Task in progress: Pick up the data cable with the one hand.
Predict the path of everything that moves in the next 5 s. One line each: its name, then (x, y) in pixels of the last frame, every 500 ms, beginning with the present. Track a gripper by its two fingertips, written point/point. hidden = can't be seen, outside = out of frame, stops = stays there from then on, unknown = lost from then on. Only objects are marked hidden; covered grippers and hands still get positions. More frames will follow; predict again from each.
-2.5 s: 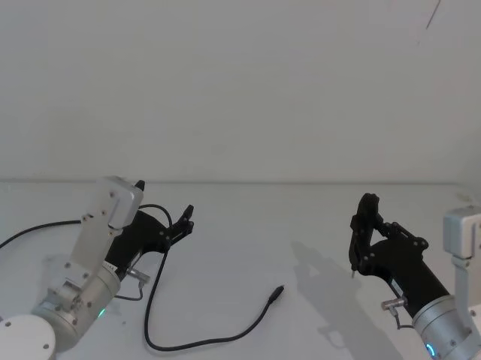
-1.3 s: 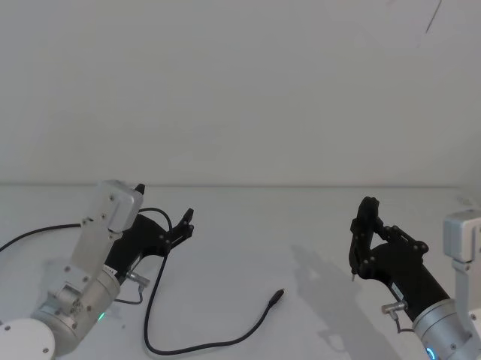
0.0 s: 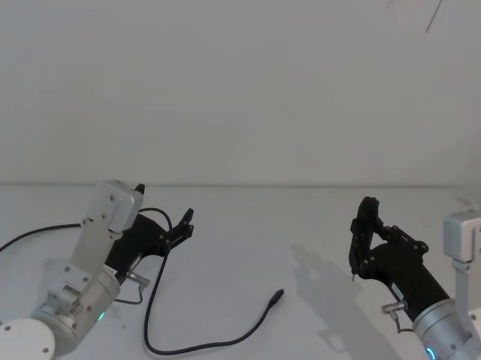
robot's left gripper: (144, 183)/(192, 209) (153, 185)/(199, 212) (179, 199)/(219, 232) (196, 223)/(228, 263) (205, 250)/(226, 301) (215, 279)/(225, 339) (209, 296)/(219, 358) (212, 303)/outside (213, 306)/(226, 358) (216, 318)/(223, 344) (216, 329)/(216, 331)

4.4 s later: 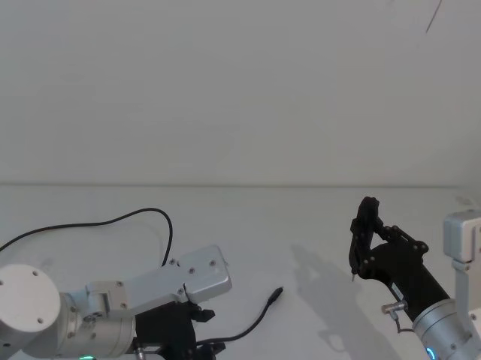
black data cable: (157, 281) (156, 275) (156, 273) (156, 269) (158, 262) (161, 257) (167, 258) (171, 258) stops
black electric screwdriver: (362, 234) (363, 234) (364, 232) (369, 227) (378, 220) (383, 212) (382, 202) (380, 199) (378, 203) (376, 206) (374, 209)
robot's left gripper: (215, 315)/(224, 347) (216, 327)/(217, 333) (215, 329)/(216, 331) (222, 310)/(222, 312) (225, 290)/(225, 292) (216, 277)/(216, 279) (231, 277)/(231, 280) (238, 279)/(238, 282) stops
robot's right gripper: (357, 219)/(371, 215) (357, 219)/(371, 215) (357, 219)/(372, 215) (364, 210)/(379, 207) (381, 197)/(394, 197) (383, 194)/(395, 196) (382, 179)/(394, 182) (383, 175)/(394, 177) (380, 183)/(392, 185) (377, 188)/(388, 189) (373, 193)/(385, 194)

